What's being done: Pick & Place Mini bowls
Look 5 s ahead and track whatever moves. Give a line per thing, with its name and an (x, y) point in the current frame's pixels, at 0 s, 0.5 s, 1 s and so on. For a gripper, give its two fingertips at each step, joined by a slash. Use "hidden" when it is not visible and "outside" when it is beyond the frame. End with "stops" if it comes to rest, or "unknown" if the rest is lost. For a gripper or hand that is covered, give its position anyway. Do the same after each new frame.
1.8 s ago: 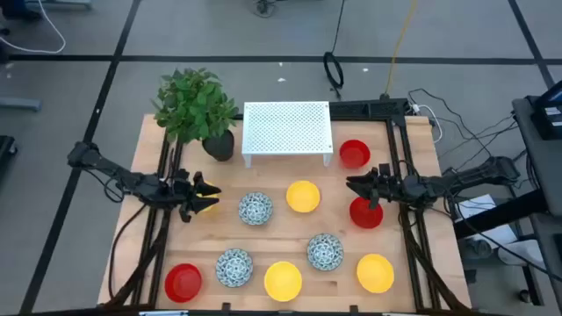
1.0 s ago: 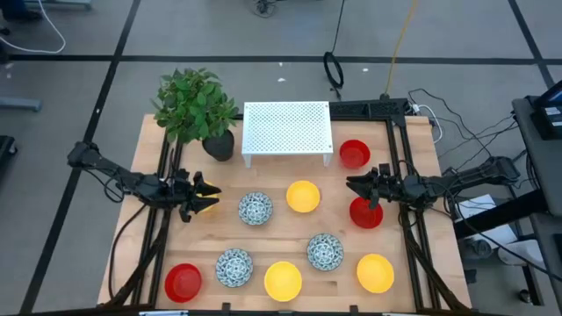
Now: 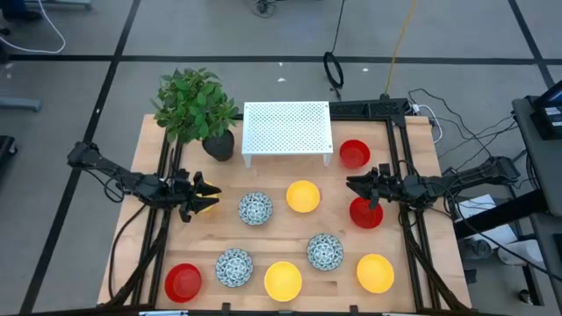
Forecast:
robot's right gripper: (345, 185)/(346, 180) (345, 185)/(346, 180) (345, 185)/(346, 180) (345, 185)/(346, 180) (345, 185)/(346, 180) (346, 183)/(347, 179) (348, 175)/(349, 170) (349, 161)/(353, 155) (348, 153)/(354, 148) (347, 147)/(353, 142) (345, 163)/(350, 158)

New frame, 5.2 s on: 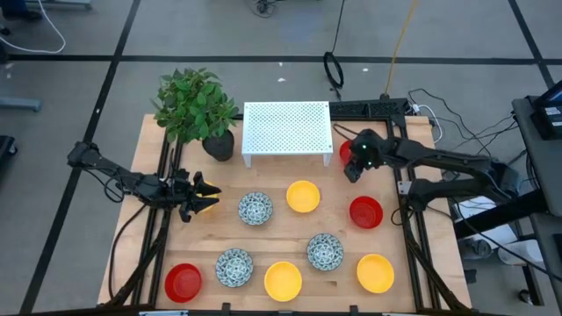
red mini bowl: (355, 154) (355, 154) (353, 138) (352, 123) (338, 114) (316, 109) stops
robot's right gripper: (344, 167)/(350, 160) (344, 169)/(351, 160) (358, 172)/(358, 171) (349, 145)/(349, 145) (320, 123)/(320, 123) (307, 123)/(307, 123) (306, 123)/(309, 119) (307, 129)/(310, 120) (304, 170)/(302, 161) (306, 210)/(304, 198) (305, 218)/(305, 205)

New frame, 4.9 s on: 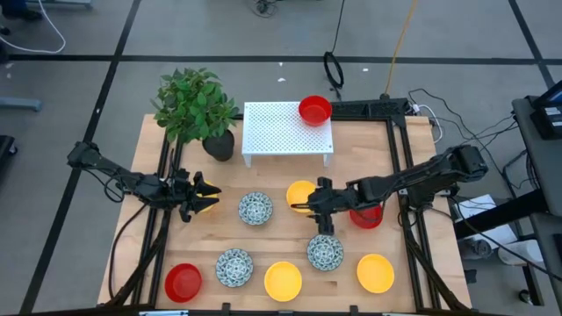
yellow mini bowl: (303, 197) (303, 197) (306, 199) (298, 182) (296, 155) (294, 139) stops
robot's right gripper: (305, 216)/(306, 204) (304, 220)/(304, 209) (305, 217)/(305, 216) (294, 208)/(294, 207) (285, 166)/(285, 166) (287, 150)/(287, 150) (283, 151)/(283, 151) (277, 149)/(279, 142) (288, 138)/(291, 127) (313, 123)/(316, 112) (316, 123)/(319, 114)

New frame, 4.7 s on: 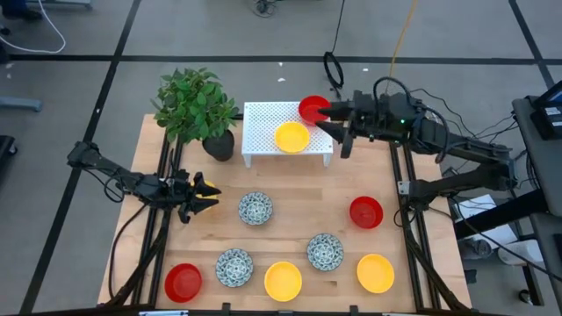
blue patterned mini bowl: (256, 208) (256, 208) (256, 208) (256, 208) (256, 208) (256, 208) (256, 208) (254, 207) (255, 199) (259, 173) (257, 145)
robot's left gripper: (222, 193)/(218, 202) (221, 190)/(217, 198) (220, 182)/(218, 188) (218, 177)/(216, 186) (246, 191)/(248, 203) (246, 217)/(247, 229) (246, 215)/(243, 227) (247, 218)/(246, 221) (251, 218)/(251, 219) (255, 185)/(255, 185) (255, 156)/(255, 157)
robot's right gripper: (316, 121)/(319, 111) (315, 130)/(317, 120) (315, 136)/(316, 127) (315, 137)/(316, 126) (318, 141)/(319, 130) (326, 149)/(328, 138) (328, 152)/(329, 141) (329, 154)/(331, 144) (329, 155)/(331, 144) (329, 155)/(331, 144) (333, 159)/(334, 148)

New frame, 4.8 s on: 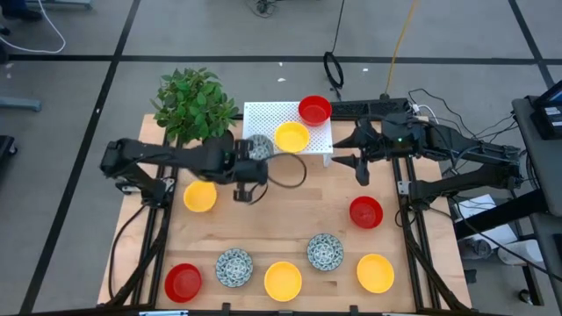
blue patterned mini bowl: (257, 150) (258, 136) (258, 122) (261, 114) stops
robot's left gripper: (256, 166)/(256, 167) (254, 146)/(254, 147) (257, 133)/(257, 133) (257, 127)/(256, 128) (261, 119)/(262, 121) (264, 121)/(264, 127) (261, 115)/(263, 127) (277, 165)/(281, 177) (261, 233)/(265, 243) (236, 283)/(235, 298) (230, 278)/(228, 292)
robot's right gripper: (332, 158)/(333, 147) (333, 160)/(334, 148) (332, 157)/(332, 145) (331, 149)/(332, 137) stops

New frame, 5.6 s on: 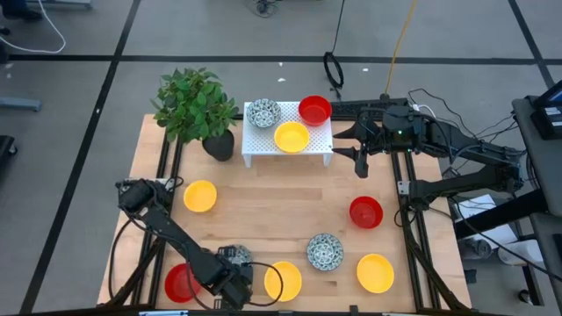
blue patterned mini bowl: (235, 262) (243, 255) (255, 220) (266, 154) (267, 117) (266, 110) stops
robot's left gripper: (230, 278)/(230, 282) (243, 270)/(243, 271) (251, 234)/(251, 234) (264, 166)/(264, 166) (268, 125)/(268, 125) (265, 122)/(265, 123) (263, 124)/(263, 125) (261, 123)/(261, 125) (261, 120)/(261, 125) (266, 121)/(267, 128) (274, 155)/(276, 163)

